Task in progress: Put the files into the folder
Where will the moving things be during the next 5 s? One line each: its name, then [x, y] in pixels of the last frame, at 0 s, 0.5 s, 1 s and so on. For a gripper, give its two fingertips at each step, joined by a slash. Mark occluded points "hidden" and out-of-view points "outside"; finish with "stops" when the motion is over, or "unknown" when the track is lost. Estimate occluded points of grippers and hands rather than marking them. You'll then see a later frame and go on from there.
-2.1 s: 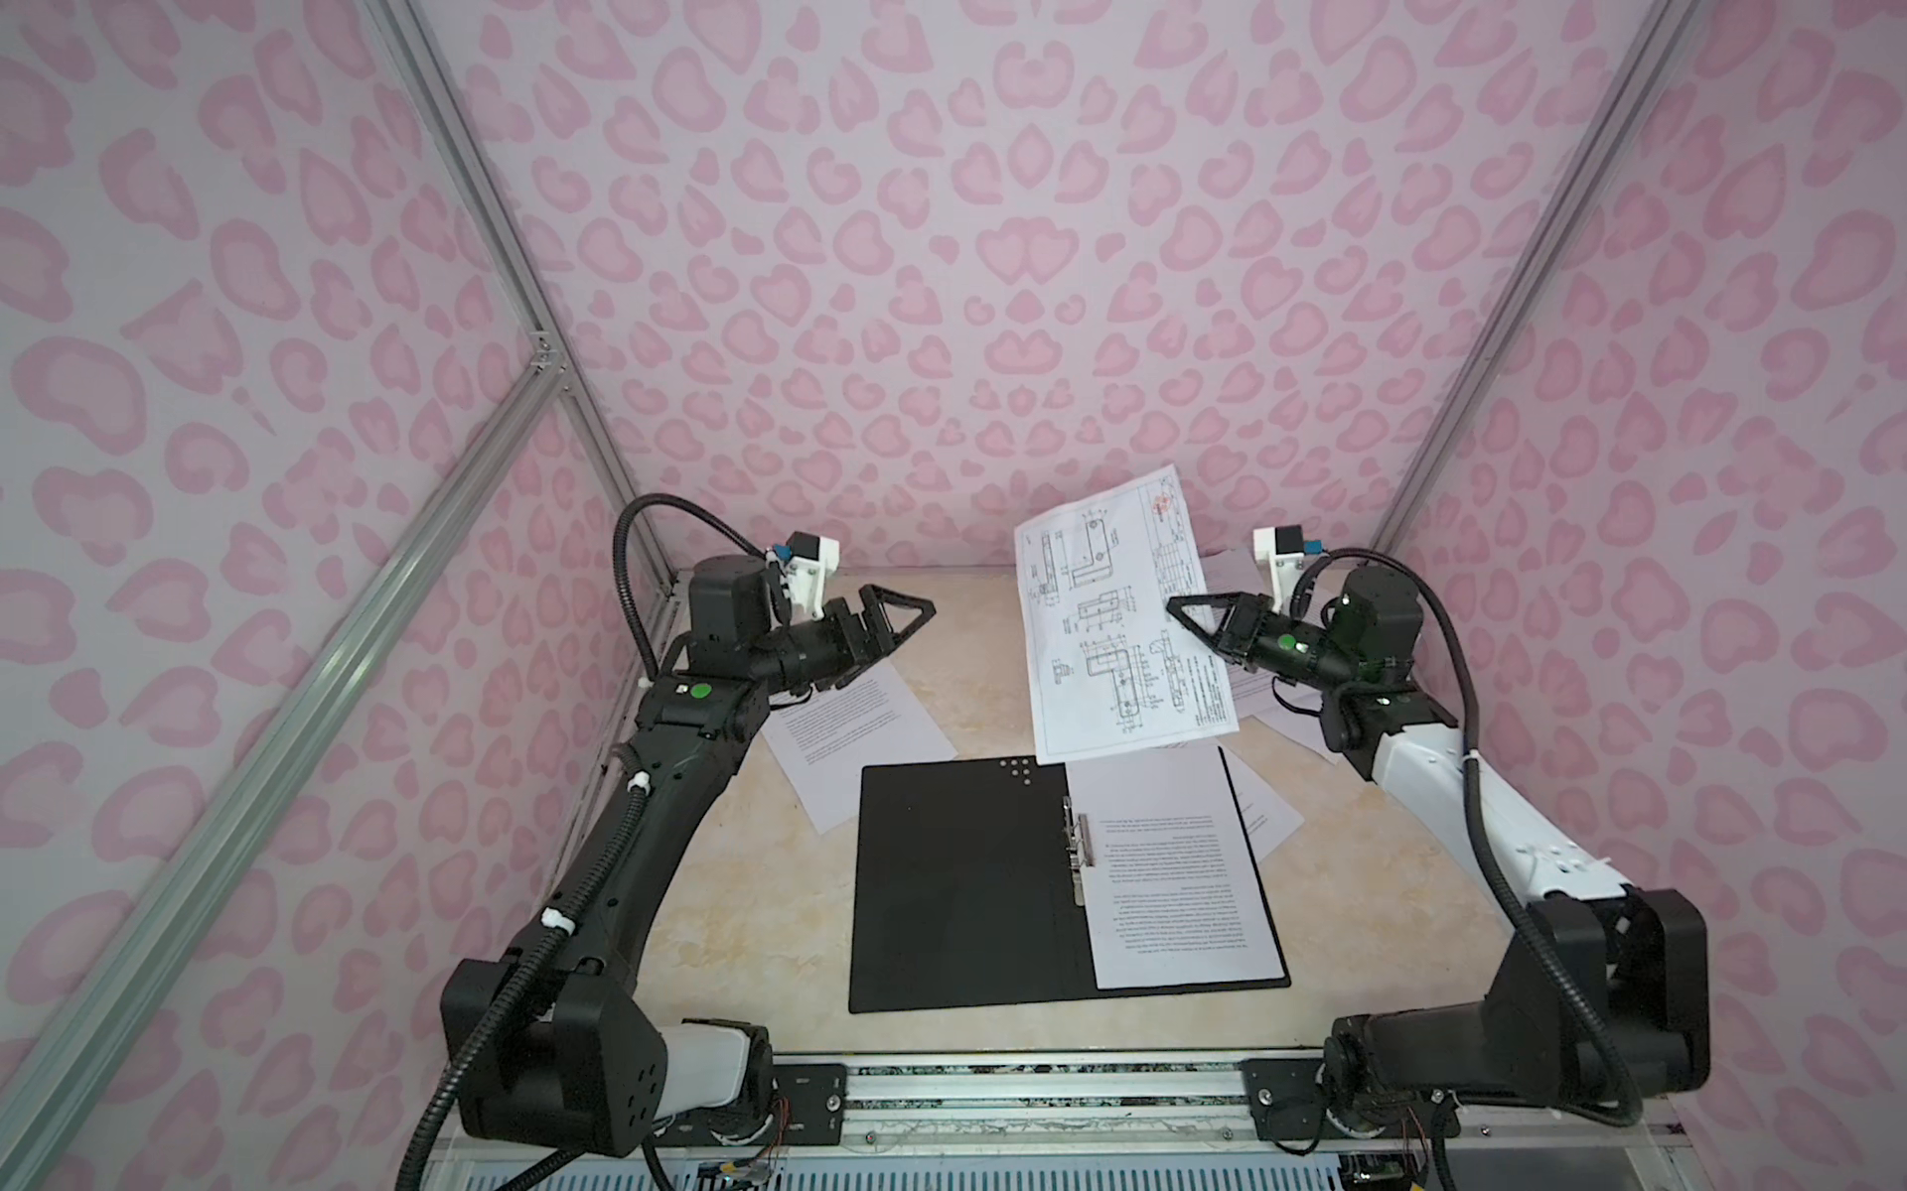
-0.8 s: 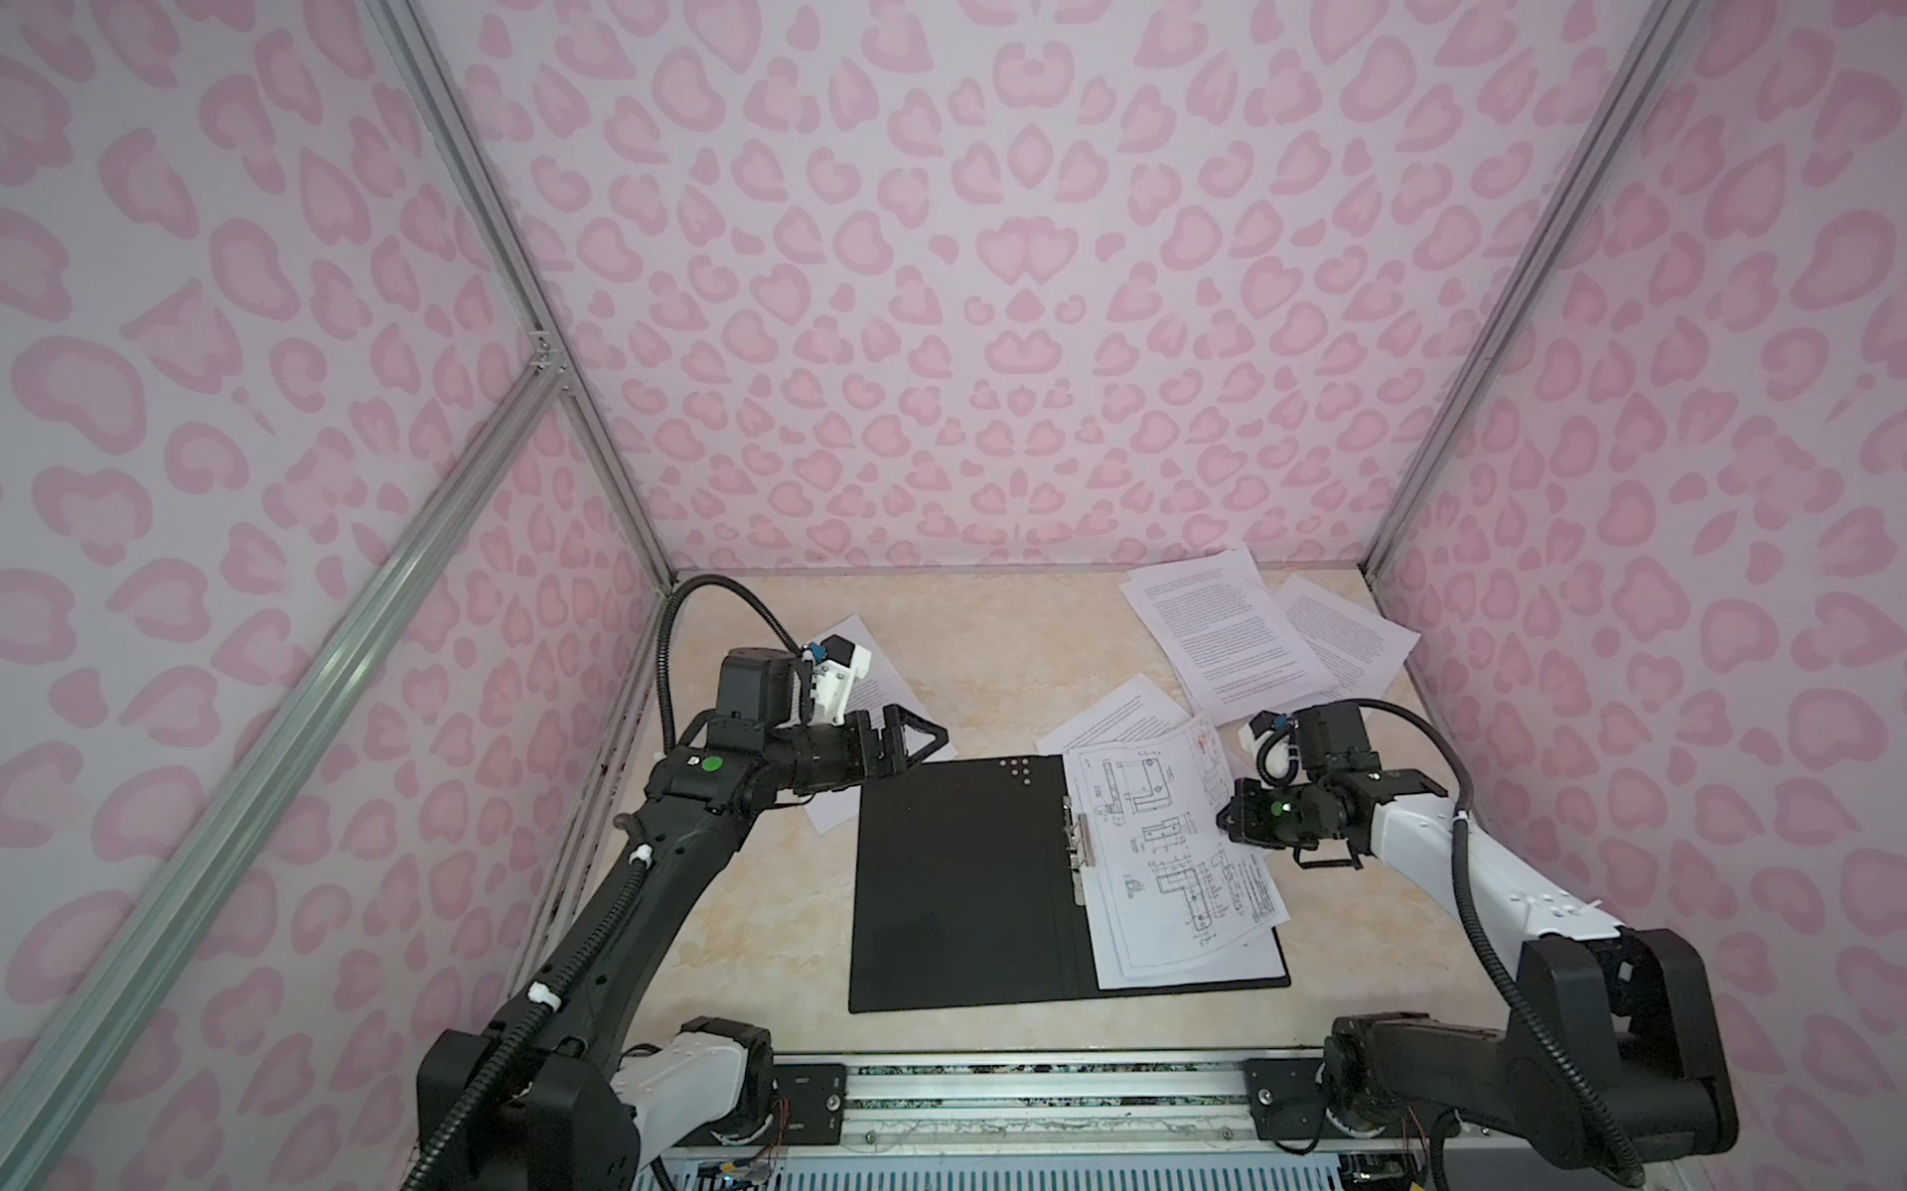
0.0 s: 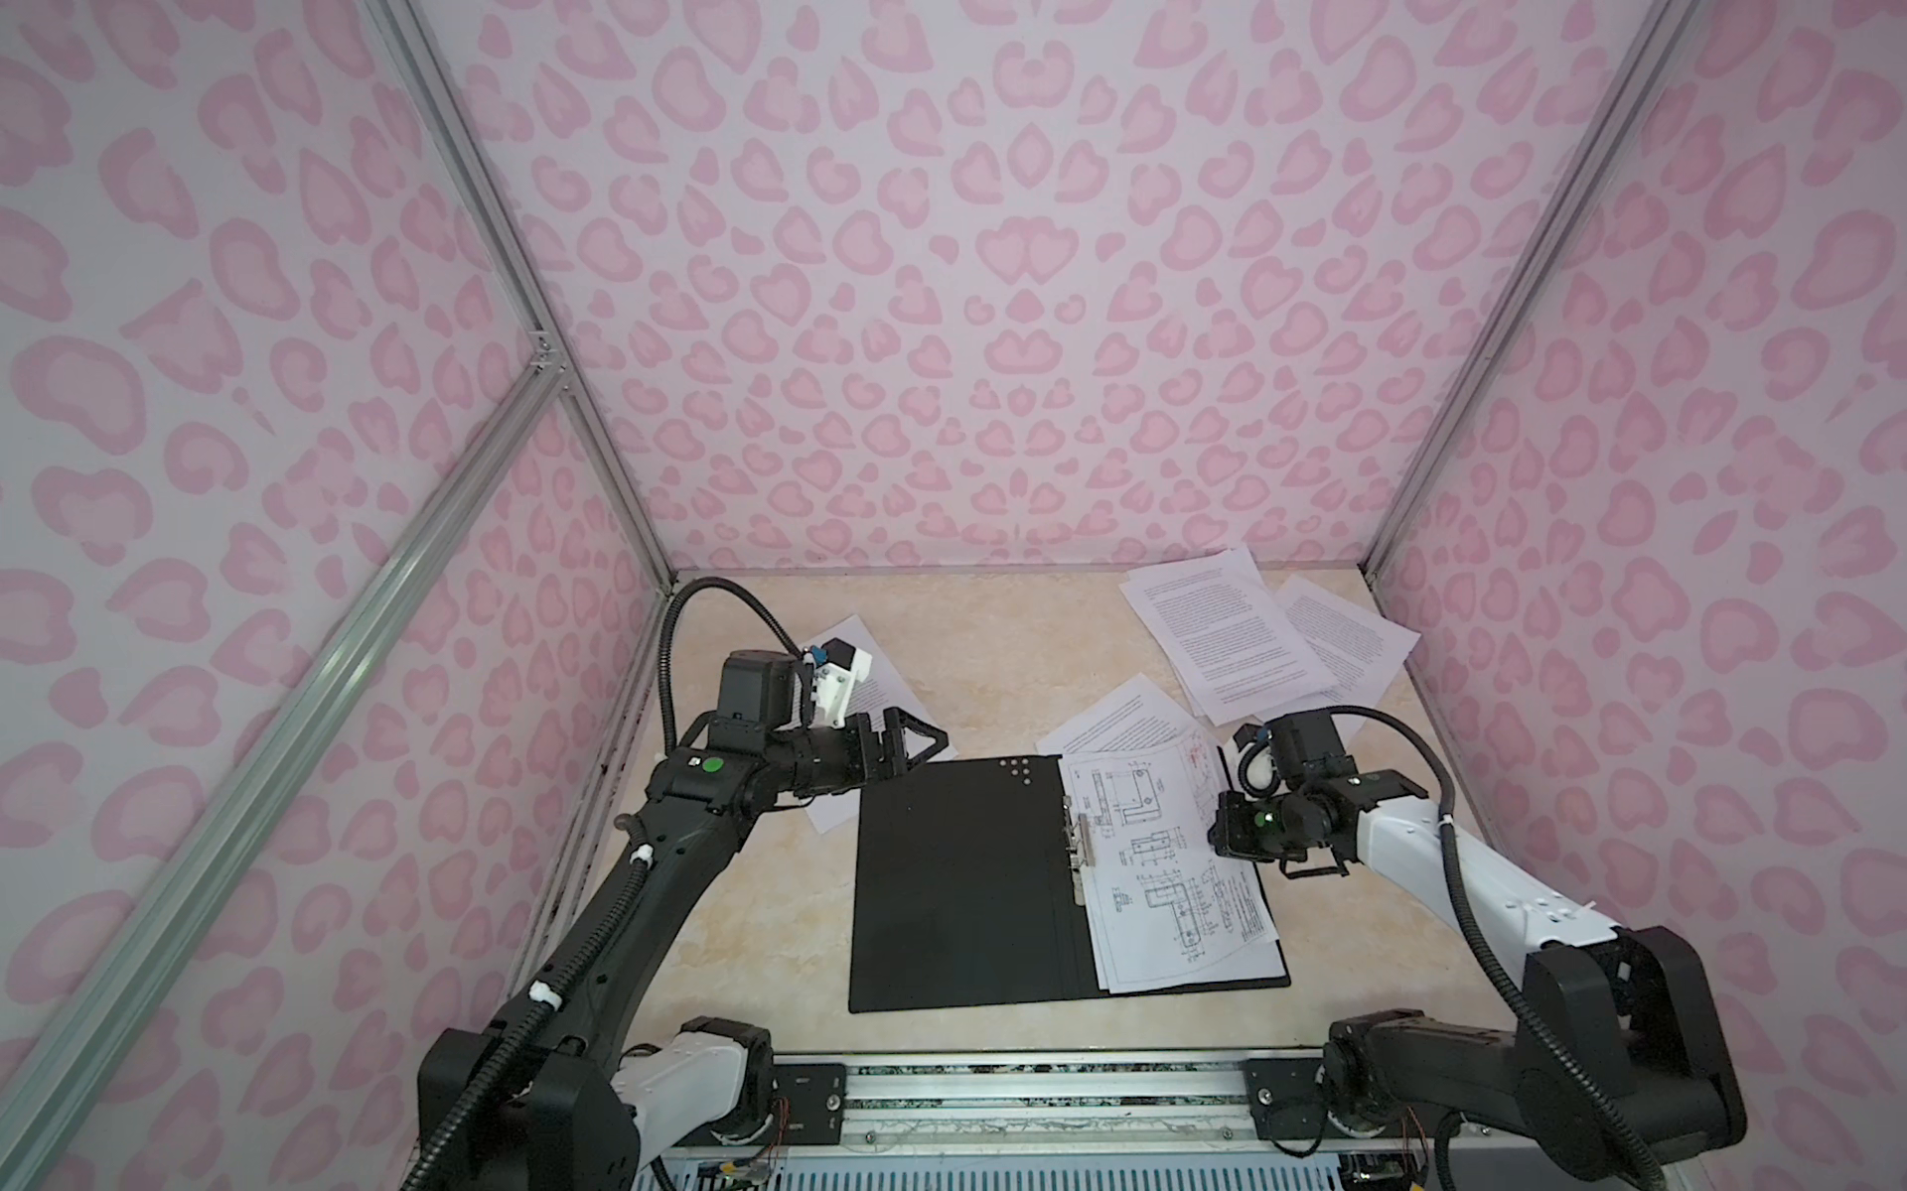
printed text sheet: [849, 721] [849, 721] [849, 721] [849, 721] [849, 721] [856, 718] [860, 715] [848, 707] [870, 663] [955, 601] [1028, 593]
robot's left gripper: [897, 754]/[945, 739] [897, 754]/[945, 739] [896, 755]/[945, 740] [841, 751]/[899, 728] [763, 781]/[809, 728] [770, 742]/[807, 693] [804, 726]/[824, 677] [810, 705]/[819, 682] [813, 587]/[814, 586] [959, 595]/[961, 594] [1018, 548]/[1019, 548]
robot's right gripper: [1210, 836]/[1211, 837] [1206, 842]/[1207, 842] [1193, 845]/[1221, 850] [1228, 766]/[1298, 790] [1041, 690]/[1079, 691] [935, 704]/[965, 701] [905, 716]/[933, 715] [902, 711]/[929, 712] [985, 633]/[1026, 638] [1100, 631]/[1138, 636] [1094, 609]/[1105, 605]

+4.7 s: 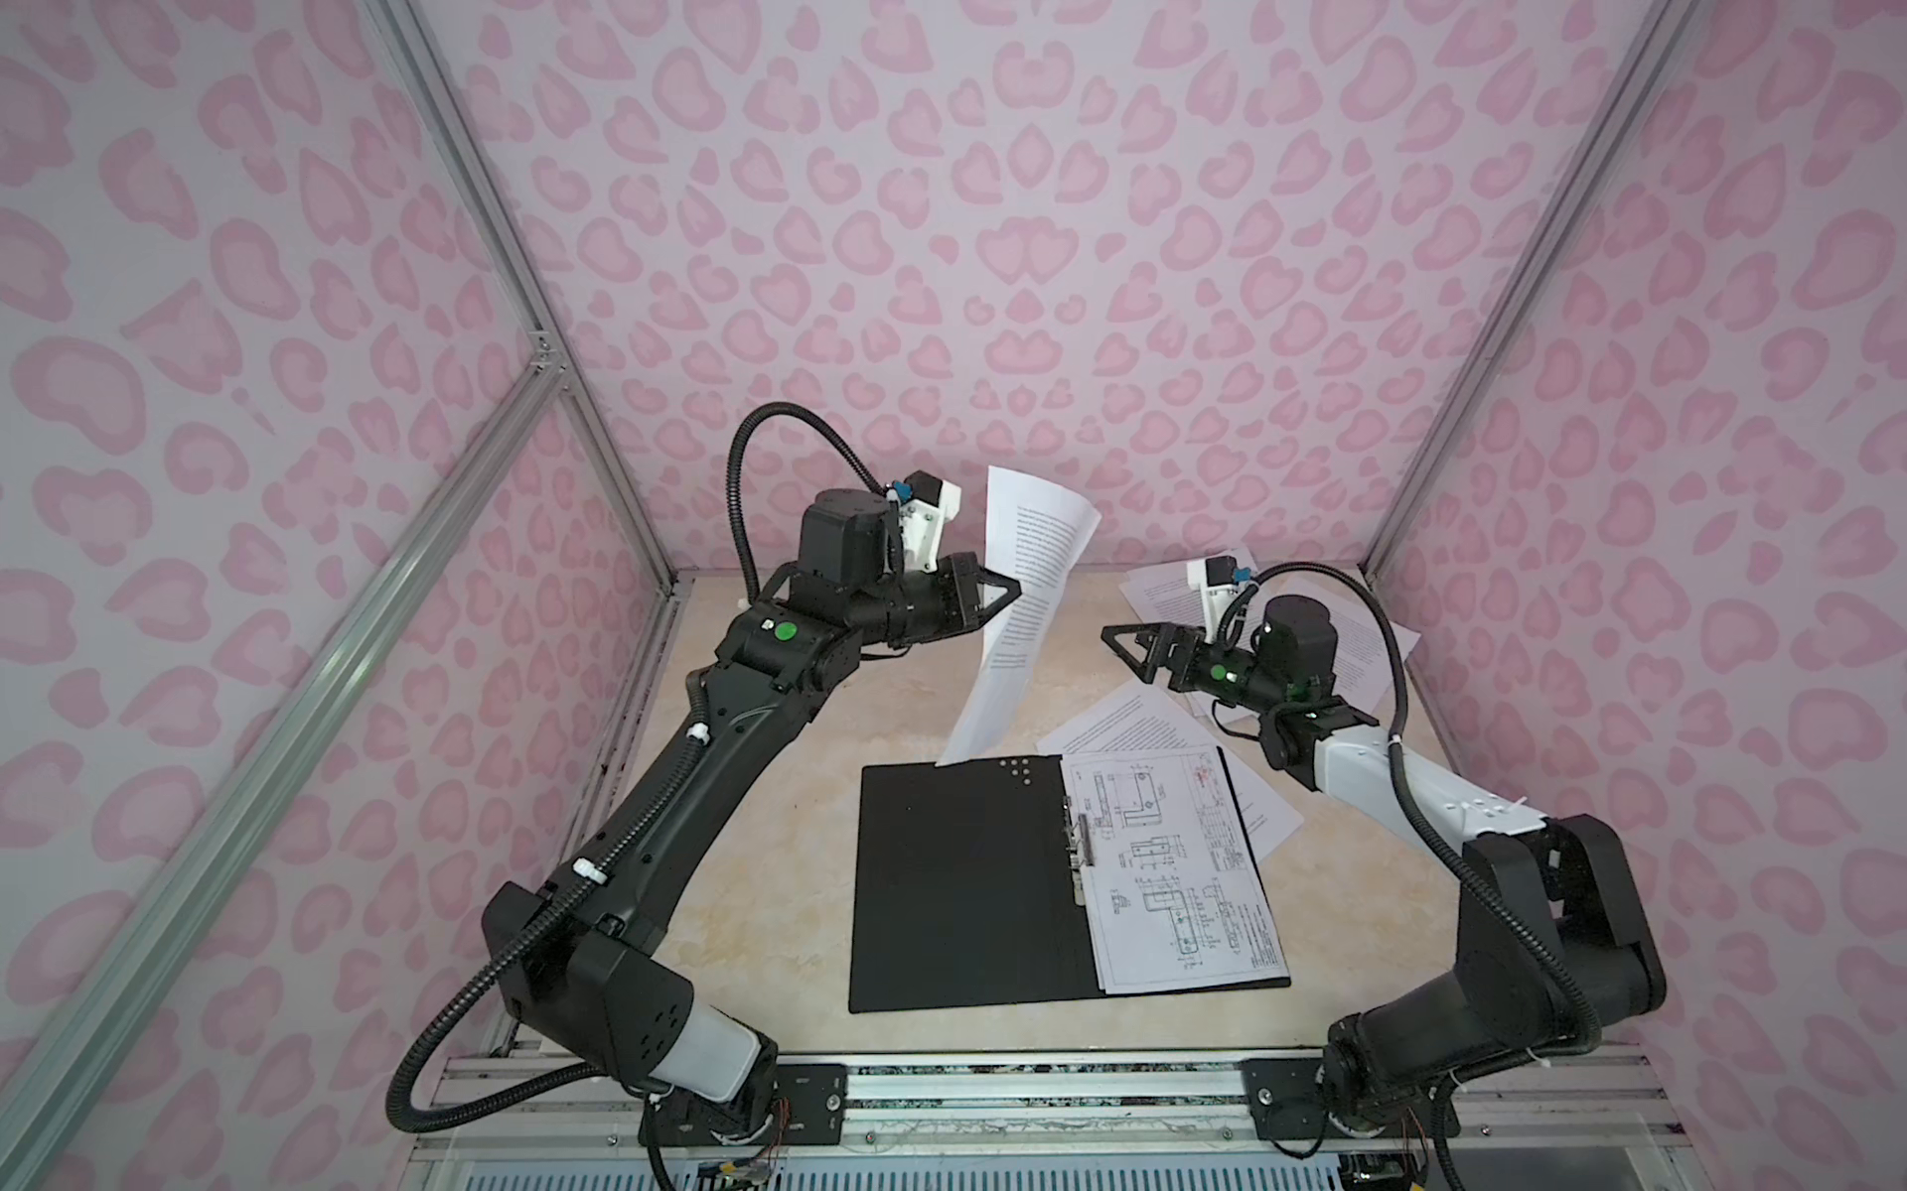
printed text sheet: [1016, 610] [1034, 584] [1066, 583] [1136, 702] [1185, 818] [1181, 834] [1173, 848] [1167, 858] stops
robot's left gripper: [1014, 586]/[1015, 586] [1000, 542]/[1001, 541] [946, 563]/[961, 541] [878, 686]/[924, 661] [875, 744]/[926, 726] stops
robot's right gripper: [1104, 631]/[1135, 633] [1092, 591]/[1091, 589] [1091, 579]/[1090, 579] [1204, 692]/[1205, 693] [1239, 802]/[1240, 802] [1231, 809]/[1233, 810] [1217, 823]/[1219, 823] [1211, 834]/[1212, 834] [1210, 840]/[1213, 840] [1202, 851]/[1216, 852] [1210, 814]/[1282, 834]

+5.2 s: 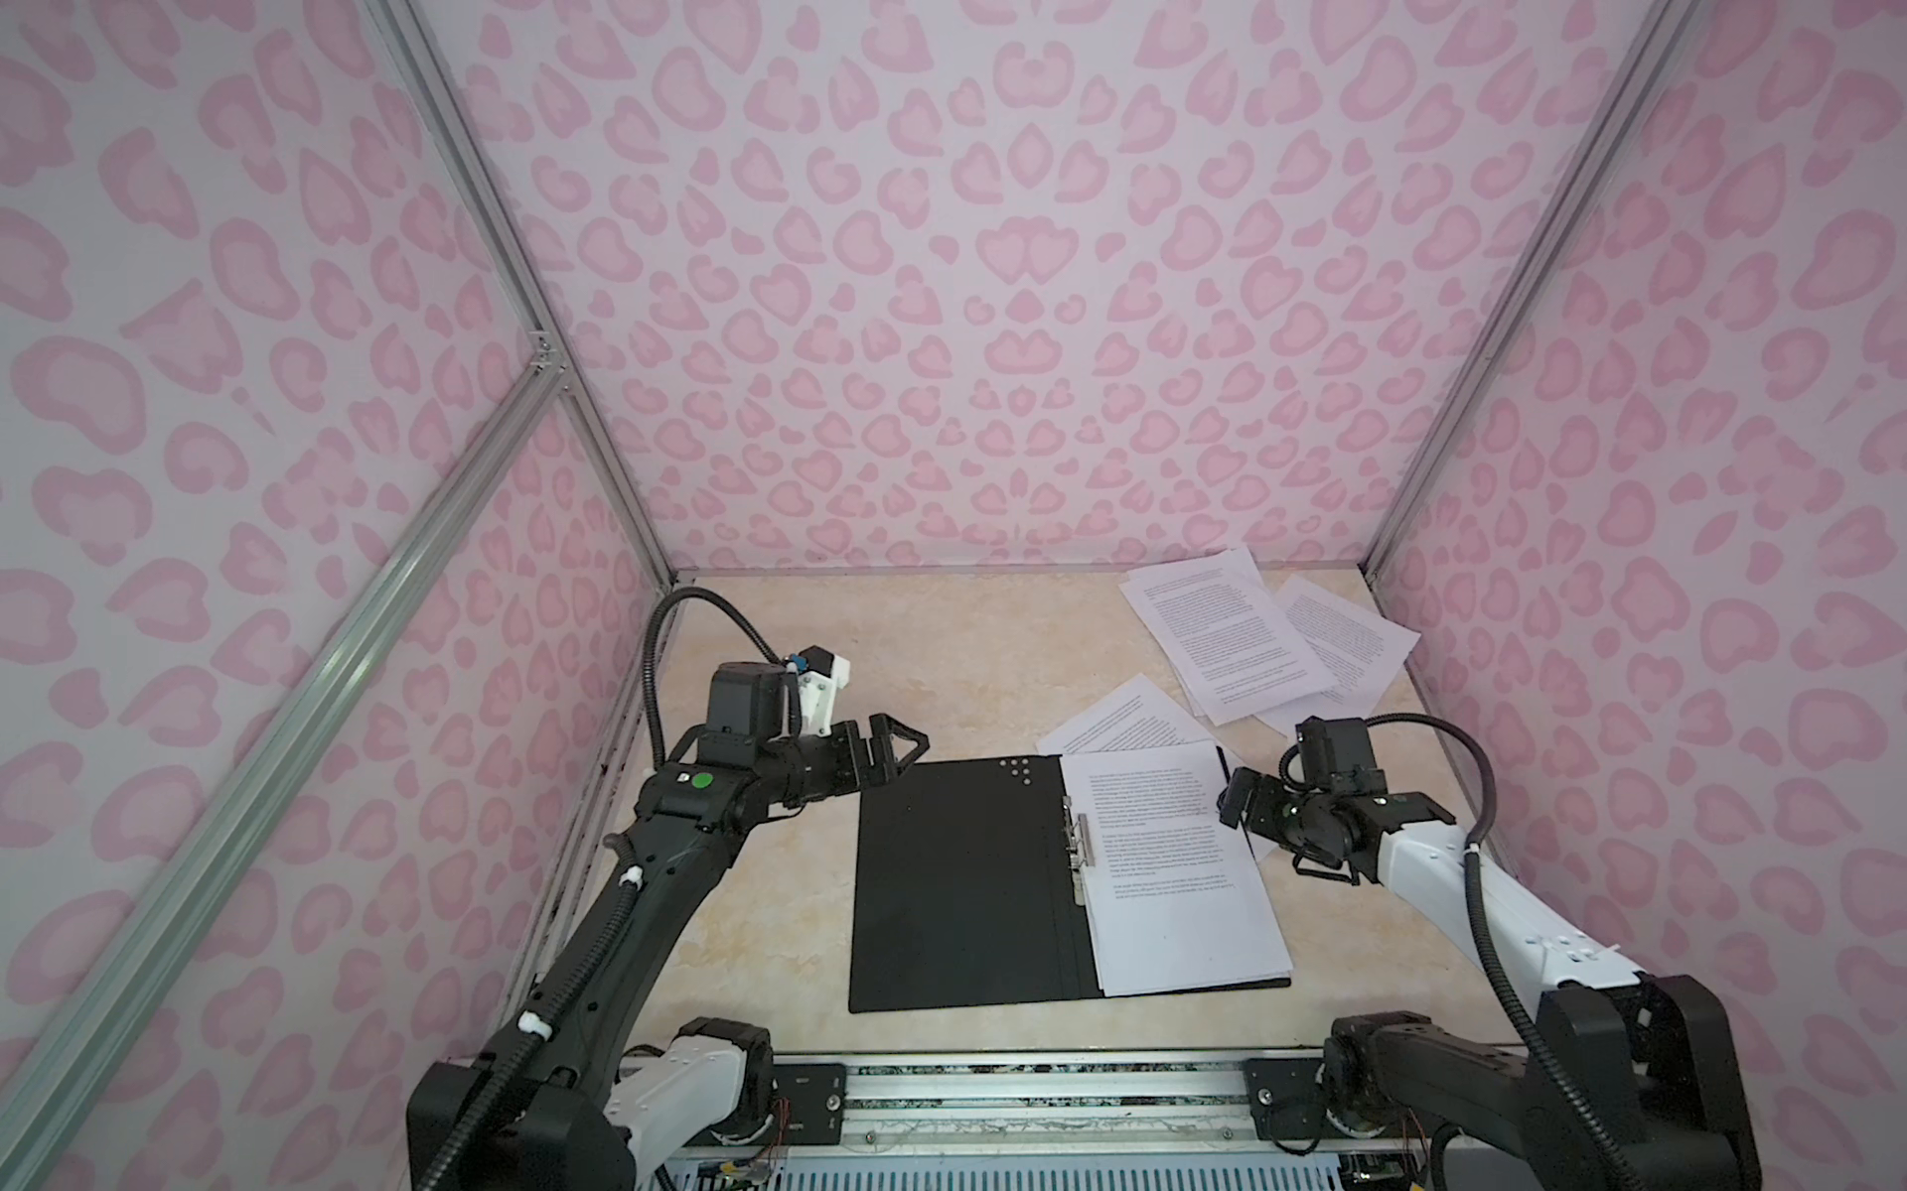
black folder: [1067, 875] [1067, 875] [1010, 858] [967, 855] [951, 856] [936, 858] stops
printed text sheet: [1174, 863] [1174, 863] [1120, 849] [1074, 842] [1059, 841] [1043, 840] stops
printed text sheet: [1168, 780] [1159, 774] [1111, 759] [1101, 755] [1138, 765] [1174, 774] [1210, 812] [1220, 821] [1218, 811] stops
robot's left gripper: [874, 758]/[929, 743] [964, 850]/[1023, 830] [904, 844]/[951, 802] [811, 843]/[847, 785] [856, 768]/[913, 731] [1014, 779]/[1080, 766] [1144, 782]/[1210, 775] stops
robot's right gripper: [1221, 801]/[1289, 829] [1197, 810]/[1250, 838] [1152, 799]/[1198, 826] [1174, 771]/[1216, 806] [1146, 726]/[1194, 746] [1200, 754]/[1245, 783] [1277, 757]/[1331, 801] [1262, 757]/[1307, 793] [1228, 758]/[1264, 795] [1209, 710]/[1236, 743] [1203, 709]/[1239, 732]

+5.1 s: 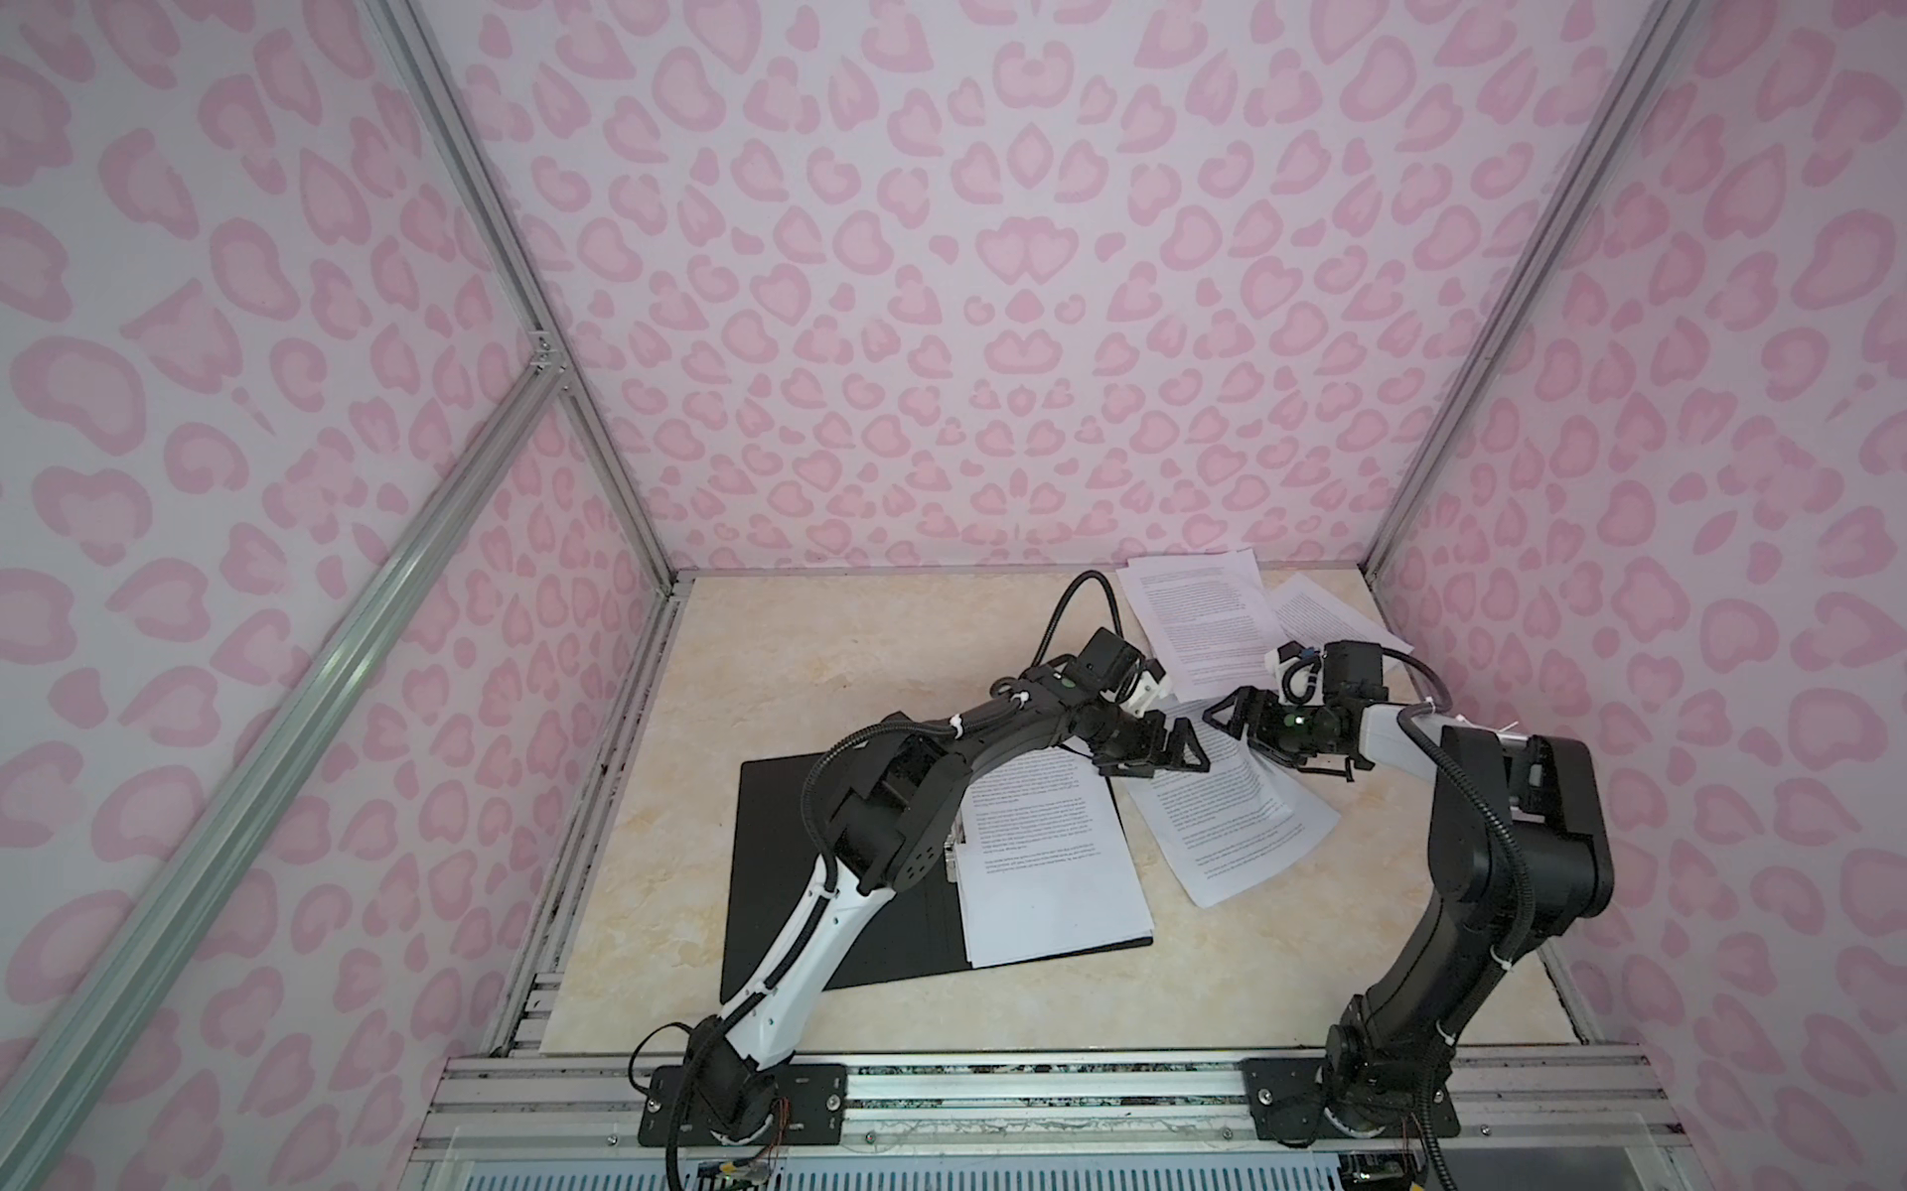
robot's left gripper: [1148, 777]/[1202, 771] [1148, 777]/[1200, 772] [1148, 778]/[1199, 773] [1147, 779]/[1196, 773] [1147, 780]/[1195, 774] [1147, 780]/[1195, 772] [1147, 780]/[1194, 772] [1147, 780]/[1194, 771] [1147, 779]/[1193, 769] [1140, 771]/[1190, 762] [1174, 728]/[1225, 736]
robot's right gripper: [1204, 715]/[1238, 735] [1206, 731]/[1247, 746] [1211, 733]/[1250, 746] [1240, 761]/[1275, 779] [1251, 788]/[1272, 802] [1263, 780]/[1280, 796] [1266, 758]/[1302, 787] [1248, 749]/[1275, 778] [1253, 774]/[1268, 797] [1271, 796]/[1272, 797] [1306, 770]/[1307, 771]

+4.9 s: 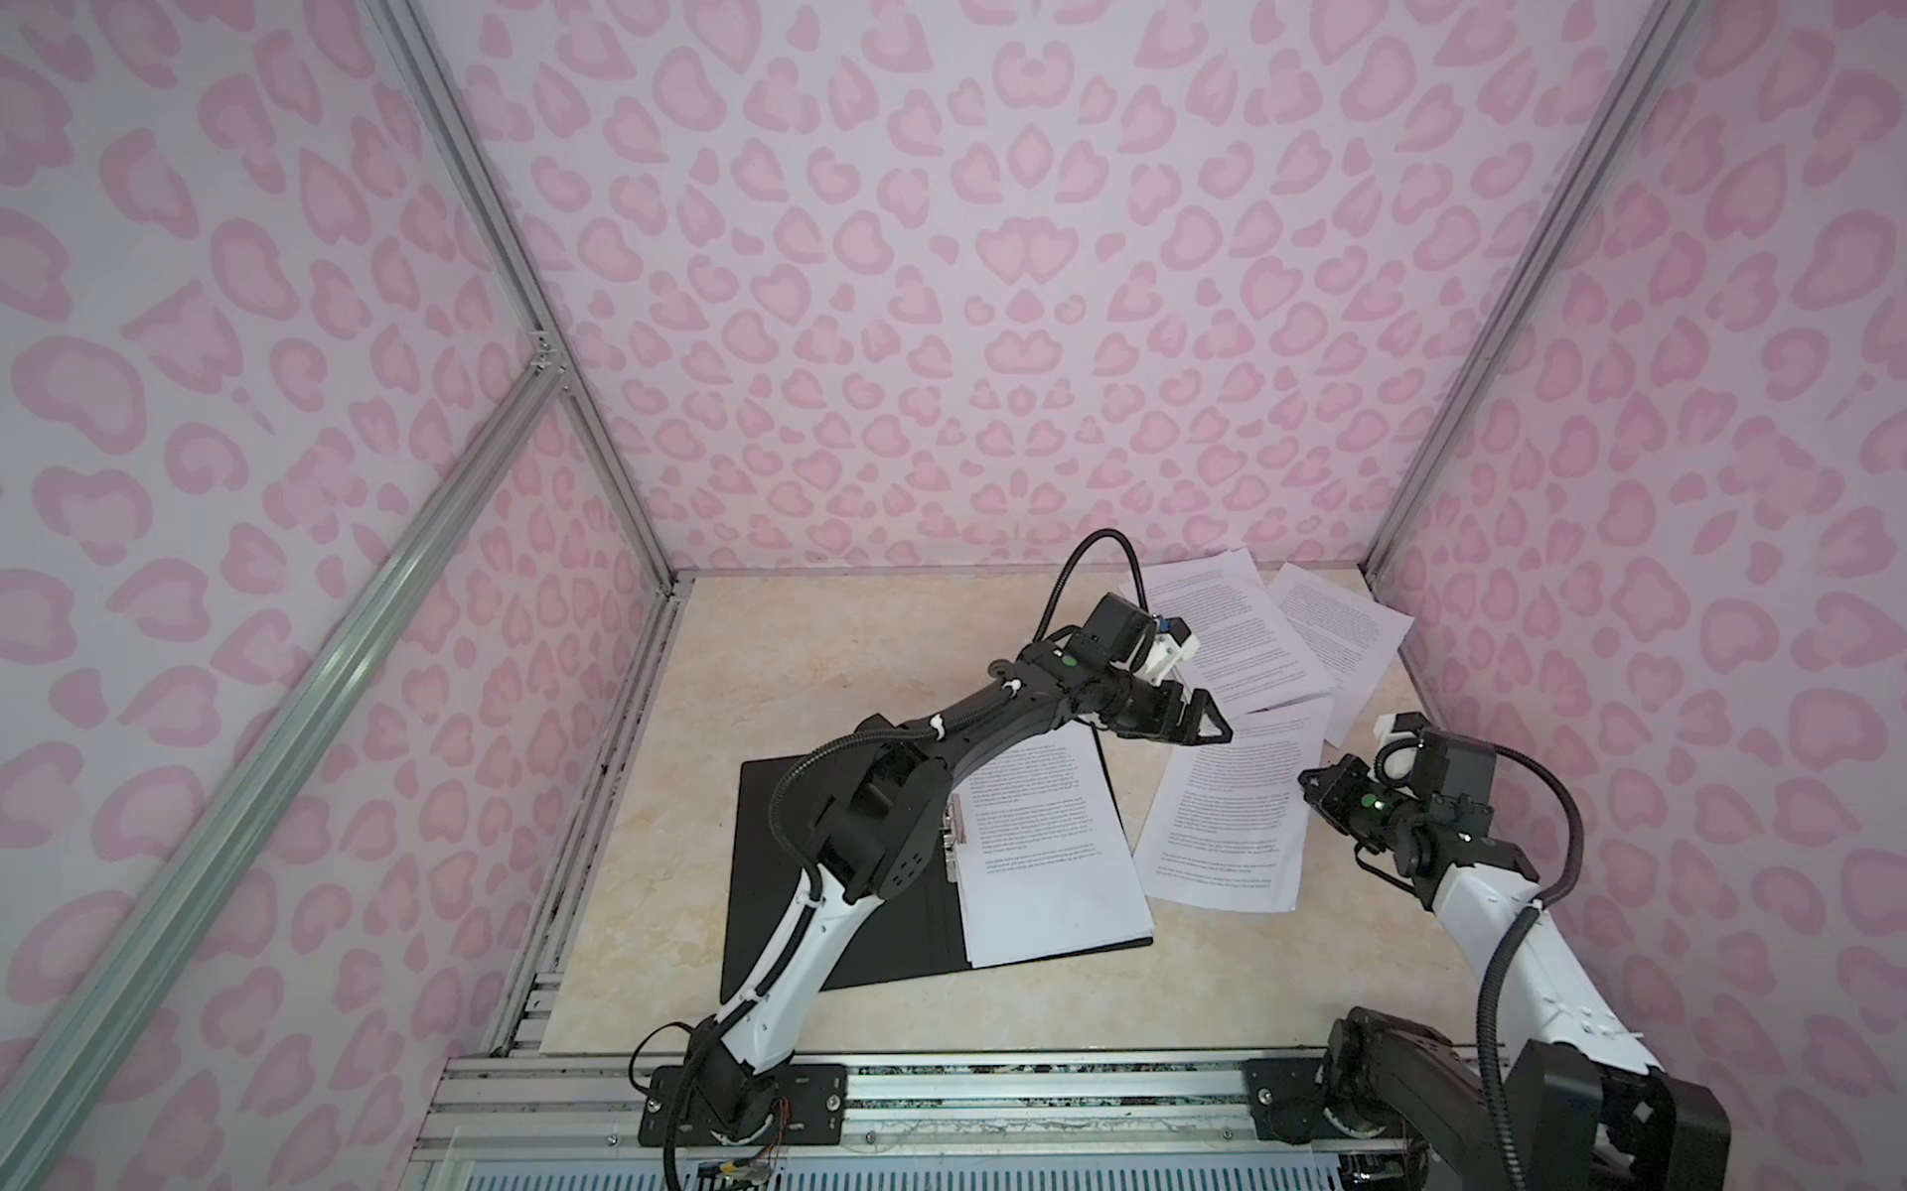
printed text sheet: [1234, 801] [1159, 756] [1085, 712] [1079, 819] [1054, 834] stops
robot's left gripper: [1180, 731]/[1230, 736] [1088, 696]/[1149, 727] [885, 701]/[967, 729] [849, 764]/[931, 786] [858, 778]/[938, 803] stops
robot's right gripper: [1301, 775]/[1302, 776] [1272, 708]/[1273, 709] [1102, 677]/[1103, 677] [1116, 755]/[1118, 755] [1098, 781]/[1100, 781] [1088, 787]/[1090, 787] [1081, 789]/[1083, 789] [1083, 798]/[1084, 798] [1075, 792]/[1082, 794] [1084, 782]/[1142, 801] [1084, 829]/[1143, 845]

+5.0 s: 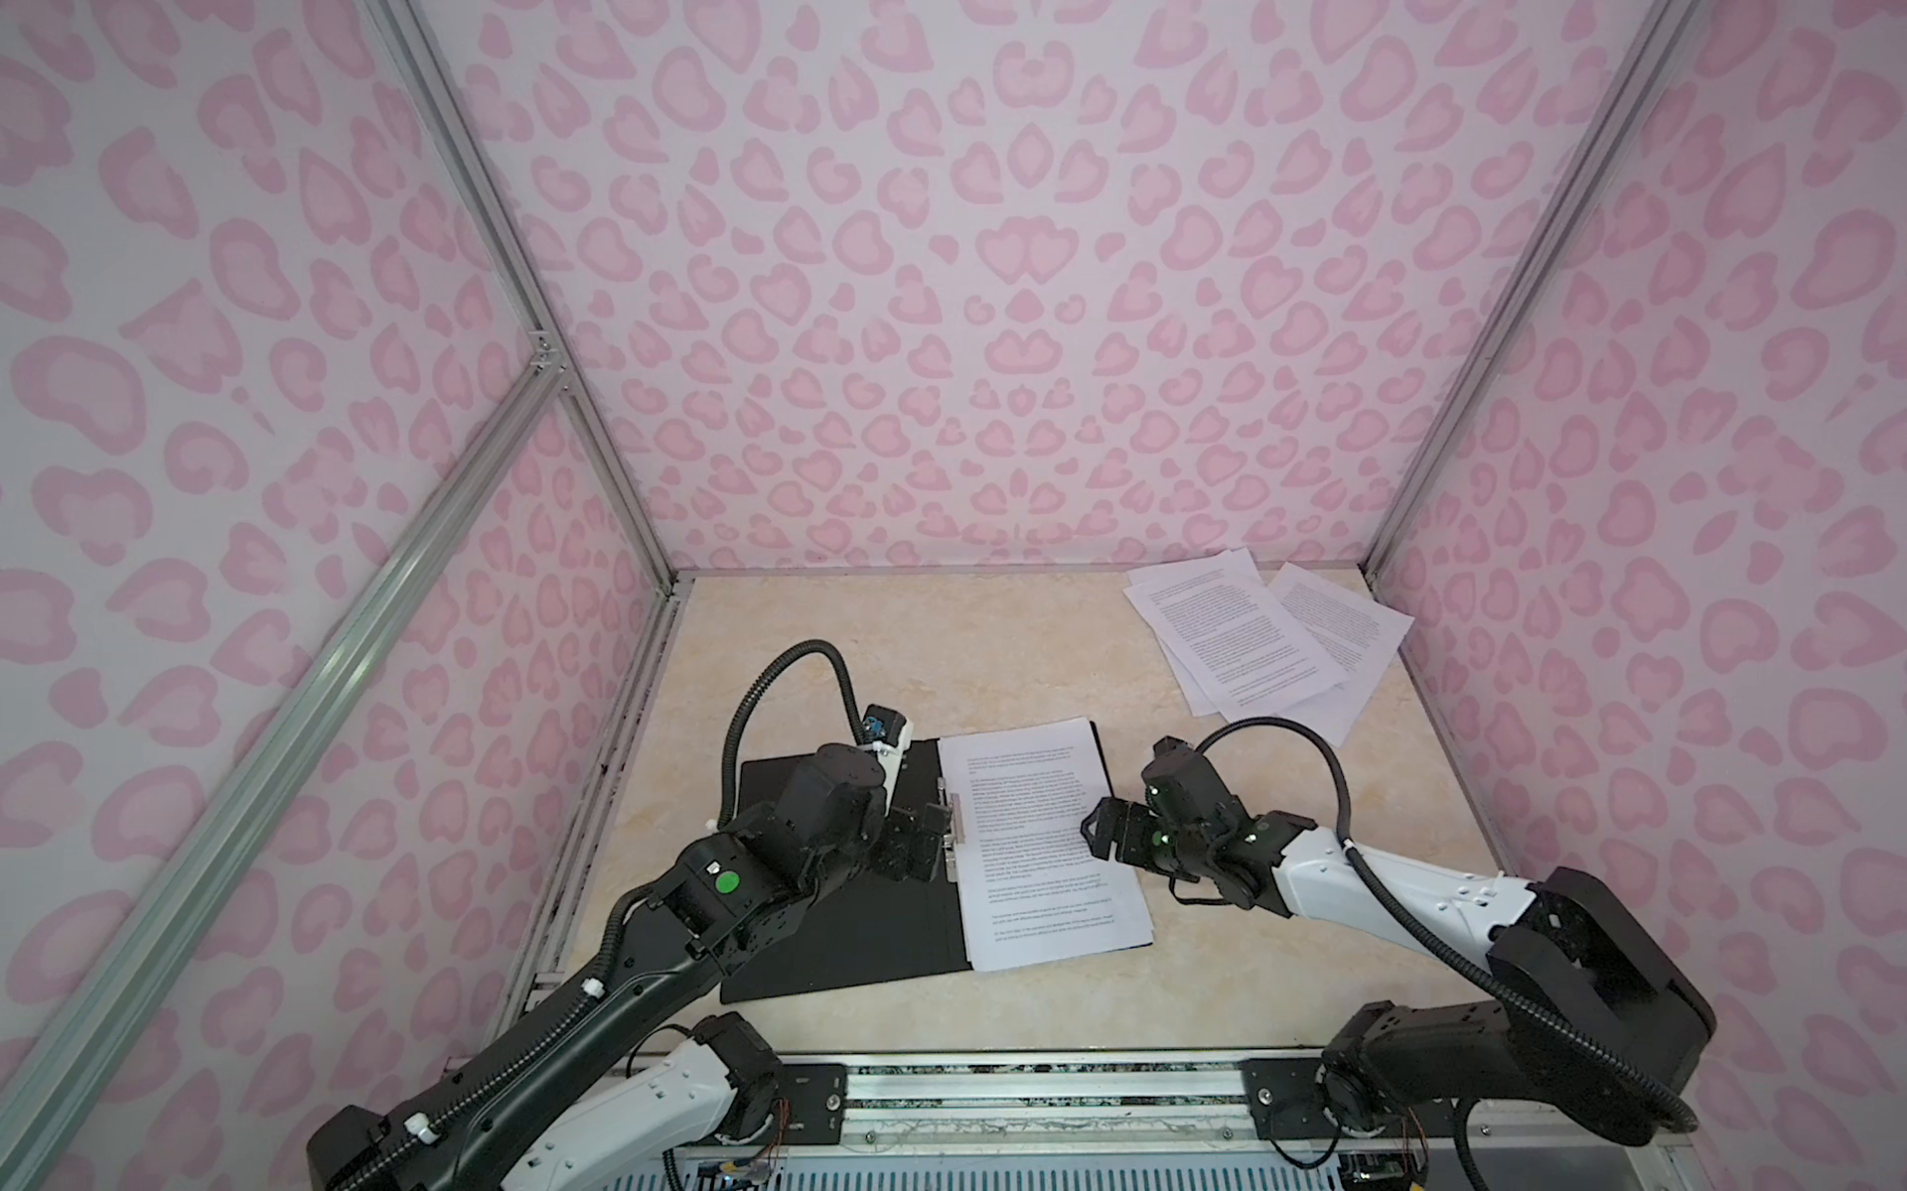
printed text sheet: [1234, 634] [1234, 634] [1234, 634] [1234, 634] [1235, 643] [1240, 682] [1239, 768] [1232, 763] stops
robot's left gripper: [870, 785]/[948, 812] [869, 784]/[947, 811] [869, 784]/[947, 811] [868, 784]/[946, 811] [870, 785]/[948, 812] [909, 766]/[986, 789] [1045, 757]/[1109, 774] [1162, 790]/[1222, 808] [1170, 805]/[1227, 819] [1159, 819]/[1216, 832] [1159, 818]/[1215, 828]
robot's right gripper: [1085, 826]/[1144, 842] [1071, 843]/[1130, 860] [1066, 845]/[1123, 861] [1106, 772]/[1165, 793] [1198, 678]/[1244, 694] [1201, 741]/[1245, 767] [1201, 754]/[1249, 784] [1257, 778]/[1303, 813] [1265, 760]/[1313, 800] [1269, 749]/[1313, 788] [1258, 722]/[1291, 759]

